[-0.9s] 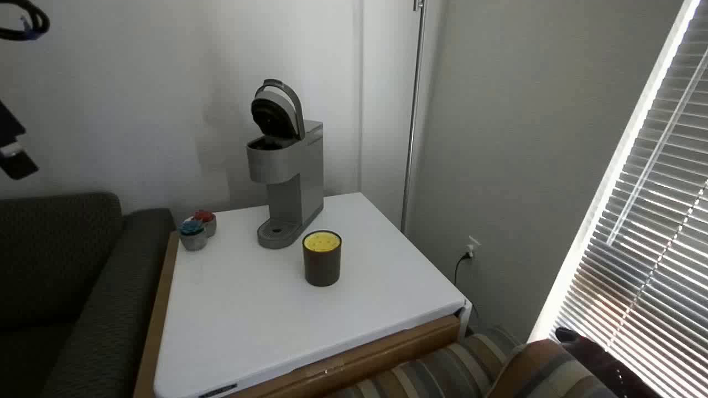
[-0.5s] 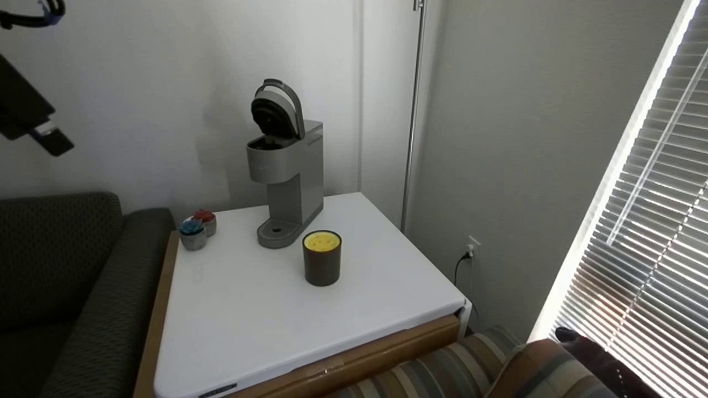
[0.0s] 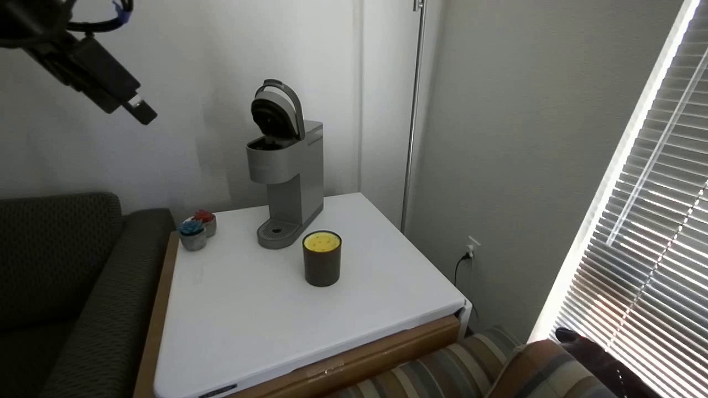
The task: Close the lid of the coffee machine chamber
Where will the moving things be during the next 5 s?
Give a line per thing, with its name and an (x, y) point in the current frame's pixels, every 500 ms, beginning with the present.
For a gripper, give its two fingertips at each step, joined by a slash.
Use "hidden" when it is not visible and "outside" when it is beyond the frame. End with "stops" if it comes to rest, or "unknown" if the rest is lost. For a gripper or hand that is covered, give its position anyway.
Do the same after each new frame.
gripper: (147, 117)/(112, 109) (161, 115)/(127, 105) (201, 111)/(177, 95) (213, 121)/(191, 101) (243, 113)/(230, 91) (277, 80)/(268, 57) (270, 83)/(263, 58) (282, 84)/(273, 59) (295, 60)/(284, 41) (286, 61)/(282, 52) (280, 70)/(280, 70)

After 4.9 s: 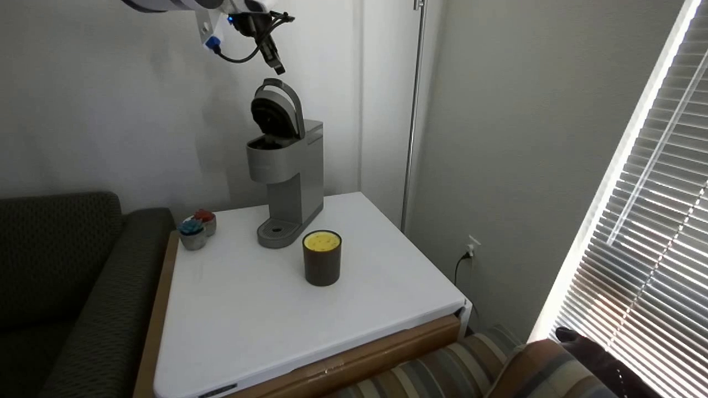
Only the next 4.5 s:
gray coffee machine lid with handle: (277, 112) (277, 112) (277, 112) (276, 114) (273, 124) (271, 135) stops
gripper: (280, 72)/(280, 72) (277, 65)/(277, 65) (273, 76)/(273, 76) (273, 89)/(273, 89) (267, 97)/(267, 97) (257, 129)/(257, 129) (257, 130)/(257, 130) (260, 110)/(260, 110) (258, 86)/(258, 86) (245, 86)/(245, 86)

